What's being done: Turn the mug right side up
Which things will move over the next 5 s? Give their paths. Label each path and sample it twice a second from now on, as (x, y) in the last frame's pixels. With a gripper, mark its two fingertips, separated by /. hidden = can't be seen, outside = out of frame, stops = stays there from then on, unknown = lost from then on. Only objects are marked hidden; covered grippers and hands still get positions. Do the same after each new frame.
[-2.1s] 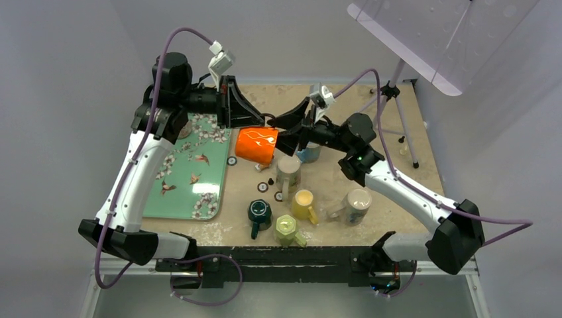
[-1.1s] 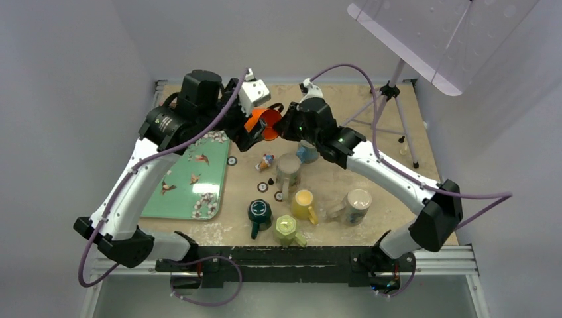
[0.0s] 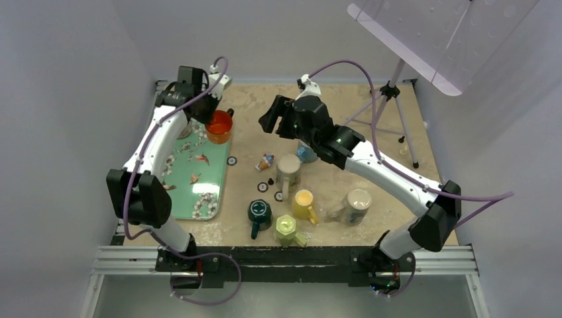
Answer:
orange mug: (220, 127) (212, 125) (210, 125) stops
cream and green coral-patterned mug: (288, 171) (288, 171) hidden hidden hidden hidden (267, 94) (261, 95) (260, 90) (254, 90) (240, 108)
robot's left gripper: (212, 117)/(212, 118) (203, 118)/(203, 118) (193, 117)/(203, 119) (191, 101)/(207, 106) (198, 123)/(213, 127) (200, 122)/(215, 128) (217, 118)/(228, 125) (229, 100)/(234, 110) (222, 93)/(229, 102) (241, 95)/(242, 98) (245, 99)/(245, 100)
robot's right gripper: (261, 119)/(280, 123) (278, 129)/(301, 131) (290, 145)/(315, 149) (282, 180)/(291, 179) (281, 184)/(293, 184) (286, 180)/(290, 180) (268, 124)/(272, 124) (248, 119)/(252, 118) (263, 109)/(266, 108) (243, 111)/(246, 109) (247, 112)/(250, 110)

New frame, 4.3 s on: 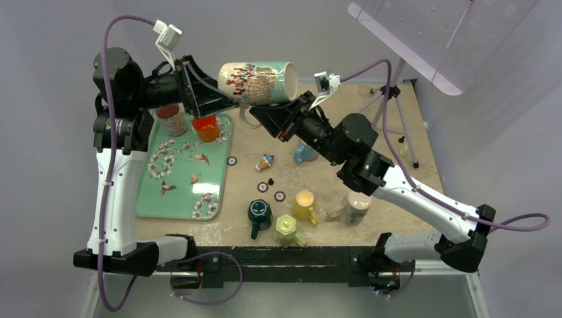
cream and green coral-patterned mug: (258, 84) (244, 102) (230, 120) (200, 140) (173, 144) (162, 138) stops
blue butterfly mug: (309, 147) (309, 147) (309, 147) (309, 147) (309, 147) (309, 147) hidden hidden (284, 120) (249, 102) (234, 84)
robot's left gripper: (235, 92)/(238, 100) (243, 95)/(243, 97) (240, 113)/(242, 114) (213, 144)/(216, 144) (173, 152)/(176, 153) (170, 144)/(173, 146) (159, 123)/(176, 131) (169, 122)/(186, 131) (192, 128)/(206, 135) (218, 111)/(225, 116) (222, 100)/(224, 101)
robot's right gripper: (252, 107)/(255, 106) (246, 108)/(248, 106) (232, 134)/(247, 129) (227, 152)/(244, 147) (238, 145)/(259, 140) (281, 146)/(304, 149) (295, 151)/(314, 156) (306, 152)/(308, 153) (293, 144)/(297, 145) (253, 114)/(256, 114) (236, 101)/(238, 100)

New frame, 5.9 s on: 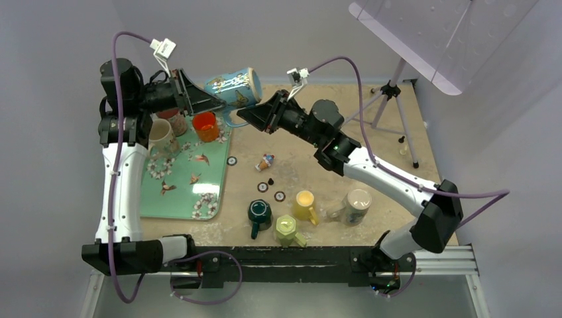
blue butterfly mug: (234, 90) (213, 114) (188, 148) (186, 144) stops
yellow mug: (304, 206) (304, 206) (304, 206) (304, 206) (304, 206) (304, 206) hidden hidden hidden hidden (223, 117)
robot's left gripper: (225, 101)/(226, 101) (207, 114)/(208, 114) (192, 154)/(193, 154) (190, 144)/(195, 147) (186, 128)/(198, 135) (190, 126)/(203, 134) (190, 128)/(203, 135) (193, 129)/(205, 136) (222, 108)/(230, 111) (241, 105)/(241, 105) (230, 103)/(231, 103)
robot's right gripper: (238, 113)/(240, 112) (232, 124)/(250, 123) (248, 140)/(271, 139) (264, 161)/(289, 157) (298, 185)/(319, 181) (308, 216)/(326, 214) (304, 205)/(312, 204) (311, 198)/(313, 198) (289, 137)/(291, 137) (243, 127)/(246, 126) (240, 129)/(258, 126)

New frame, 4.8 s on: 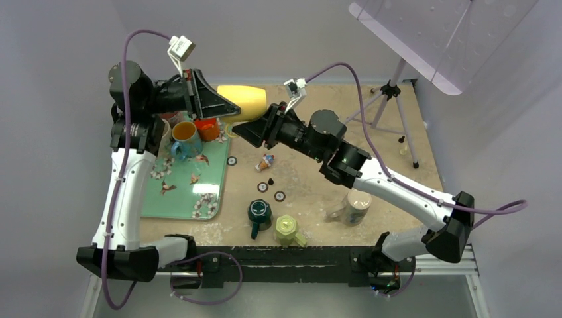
yellow mug: (241, 104) (185, 145) (158, 167) (151, 171) stops
tall cream illustrated mug: (355, 207) (355, 207) (355, 207) (355, 207) (355, 207) hidden hidden hidden (294, 117) (274, 102) (255, 92)
robot's left gripper: (239, 106)/(239, 106) (192, 146)/(194, 147) (160, 177)/(162, 178) (156, 172)/(160, 173) (150, 158)/(163, 161) (161, 151)/(175, 154) (167, 148)/(181, 152) (179, 145)/(191, 150) (224, 130)/(232, 134) (242, 99)/(245, 100) (247, 99)/(247, 99)
robot's right gripper: (234, 126)/(241, 124) (259, 151)/(282, 149) (264, 153)/(288, 149) (273, 167)/(300, 165) (323, 190)/(347, 203) (338, 208)/(358, 222) (349, 208)/(351, 210) (322, 189)/(326, 190) (283, 141)/(286, 141) (257, 126)/(260, 125) (245, 123)/(253, 122)

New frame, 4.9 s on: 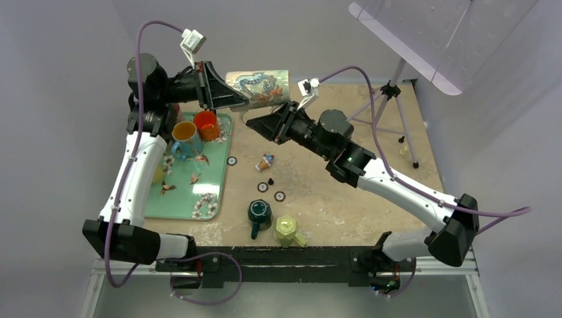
tall cream illustrated mug: (257, 90) (220, 131) (194, 159) (195, 155) stops
lime green faceted mug: (287, 230) (287, 230) (287, 230) (287, 230) (287, 230) (284, 226) (281, 195) (290, 123) (251, 107) (241, 109) (192, 161)
robot's left gripper: (249, 99)/(249, 99) (213, 132)/(215, 133) (197, 163)/(199, 164) (199, 156)/(207, 163) (197, 144)/(209, 155) (198, 147)/(210, 158) (205, 145)/(217, 156) (228, 124)/(235, 142) (239, 111)/(236, 118) (236, 112)/(236, 113) (204, 144)/(205, 144)
robot's right gripper: (248, 122)/(251, 122) (255, 145)/(276, 144) (267, 162)/(291, 160) (278, 195)/(299, 185) (288, 253)/(305, 236) (292, 244)/(302, 235) (295, 233)/(297, 231) (281, 142)/(283, 140) (242, 136)/(245, 133) (238, 131)/(241, 127) (240, 159)/(263, 147)

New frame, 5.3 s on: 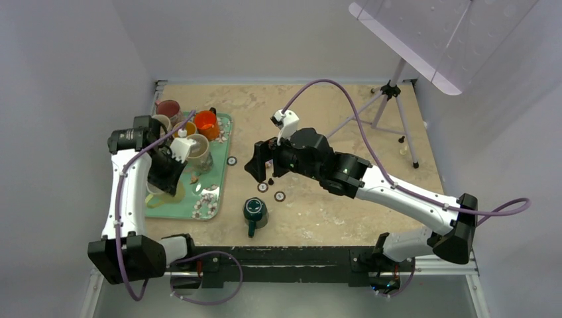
dark green mug: (255, 213) (255, 213) hidden hidden (255, 213) hidden (271, 128) (245, 111) (223, 114) (200, 138) (186, 199)
robot's left gripper: (173, 192)/(174, 193) (162, 195)/(163, 195) (158, 190)/(171, 197) (167, 173)/(182, 183) (172, 172)/(187, 181) (173, 173)/(188, 181) (208, 143)/(219, 154) (216, 115)/(217, 133) (218, 118)/(218, 118) (202, 151)/(203, 152) (193, 200)/(194, 201)
robot's right gripper: (246, 166)/(269, 154) (251, 173)/(275, 161) (256, 219)/(282, 207) (246, 225)/(269, 217) (267, 224)/(278, 220) (265, 213)/(268, 212) (257, 156)/(260, 155) (230, 137)/(232, 135) (216, 133)/(217, 130) (248, 168)/(270, 160) (268, 171)/(292, 166)

